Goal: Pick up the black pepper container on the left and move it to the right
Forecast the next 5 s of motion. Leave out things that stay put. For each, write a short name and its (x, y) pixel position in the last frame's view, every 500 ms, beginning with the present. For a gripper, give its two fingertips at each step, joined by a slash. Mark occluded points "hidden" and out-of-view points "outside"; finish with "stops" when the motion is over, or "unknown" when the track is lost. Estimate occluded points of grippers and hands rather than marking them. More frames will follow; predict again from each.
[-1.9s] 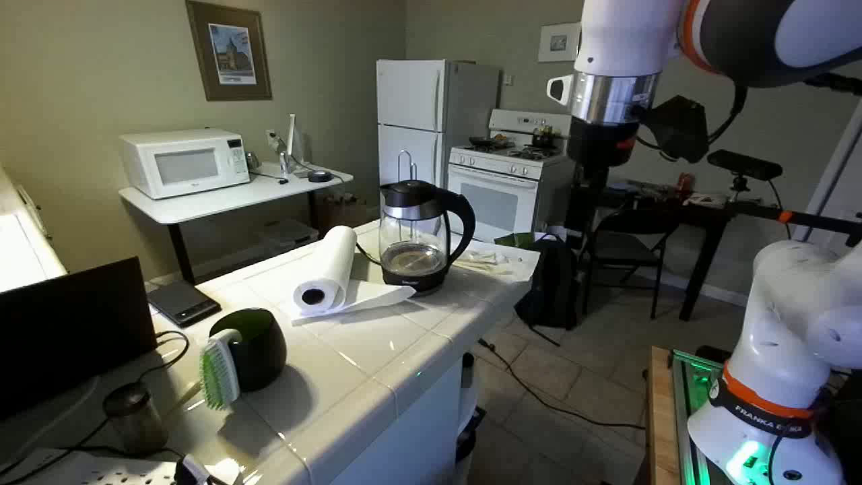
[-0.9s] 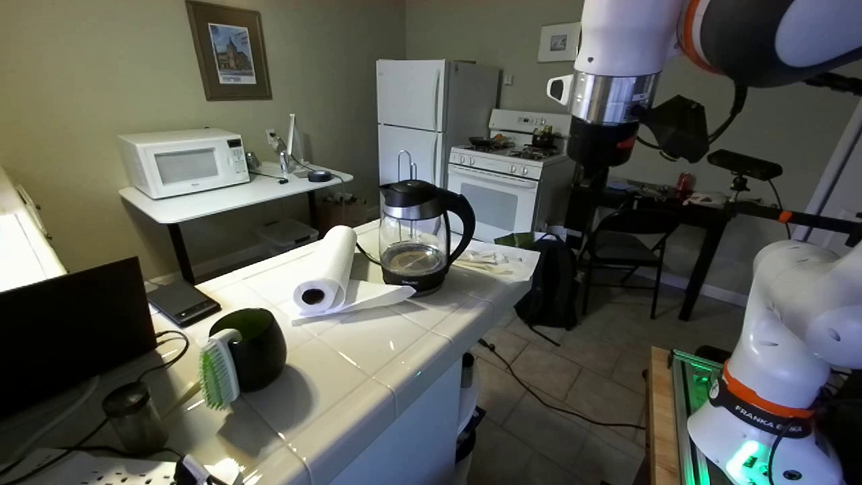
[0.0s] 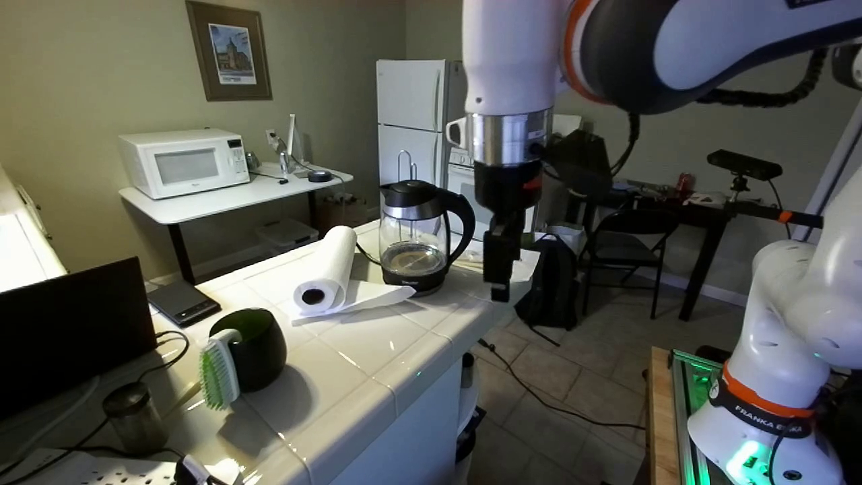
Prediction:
gripper: (512, 257)/(501, 295) (428, 312)/(423, 361) (309, 323)/(298, 382) (269, 324)/(253, 384) (268, 324)/(253, 383) (239, 345)/(225, 401) (196, 375)/(186, 435) (173, 380)/(162, 441) (152, 371)/(138, 435) (142, 365)/(124, 428) (152, 363)/(132, 422)

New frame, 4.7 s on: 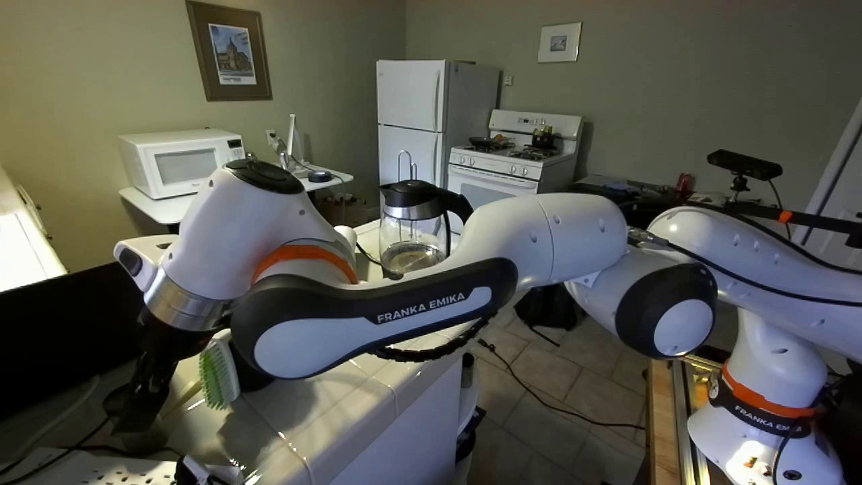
black pepper container: (135, 419) (135, 419) (135, 419) (135, 419) (135, 419) (135, 419) (121, 406) (94, 382) (99, 354) (136, 349) (181, 353)
gripper: (145, 367)/(126, 429) (154, 363)/(133, 419) (155, 369)/(136, 410) (151, 375)/(132, 418) (144, 387)/(132, 414) (145, 386)/(134, 412) (132, 396)/(120, 424) (103, 355)/(80, 385) (120, 312)/(82, 338) (124, 300)/(68, 319) (178, 310)/(124, 320)

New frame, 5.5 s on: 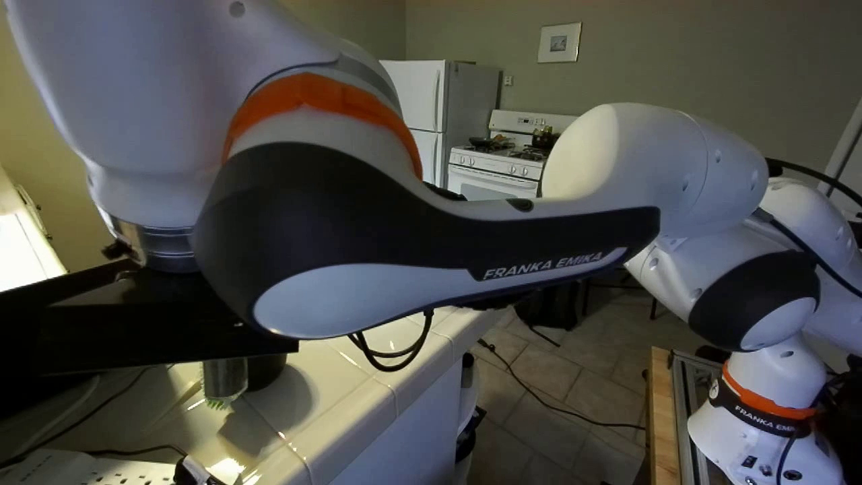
black pepper container: (224, 357) (269, 358) (269, 358) (319, 337) (351, 304) (354, 290) (333, 283) (324, 292) (315, 301) (308, 309) (305, 310)
gripper: (247, 325)/(202, 328) (289, 330)/(247, 331) (289, 330)/(248, 331) (332, 311)/(297, 313) (362, 280)/(332, 282) (364, 269)/(336, 274) (341, 265)/(315, 271) (328, 277)/(305, 283) (325, 281)/(301, 286) (311, 290)/(286, 297) (314, 290)/(272, 303)

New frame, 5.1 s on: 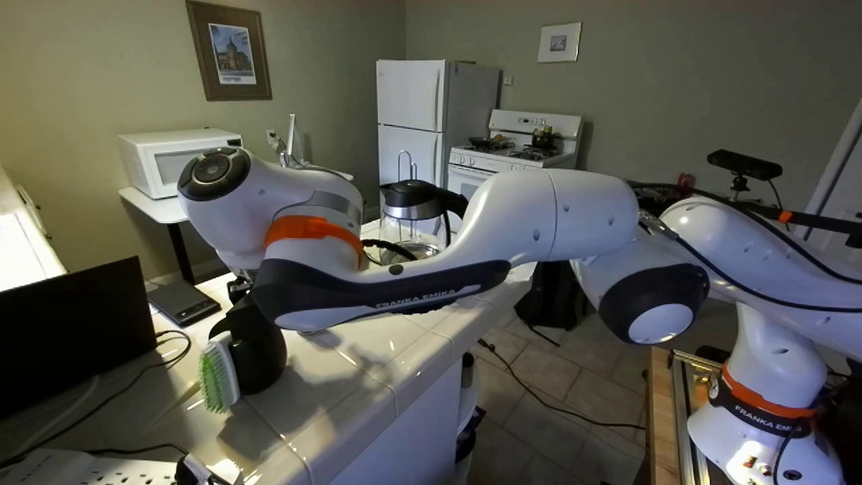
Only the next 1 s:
gripper: (316, 289)/(267, 305) (342, 283)/(292, 305) (358, 258)/(311, 289)

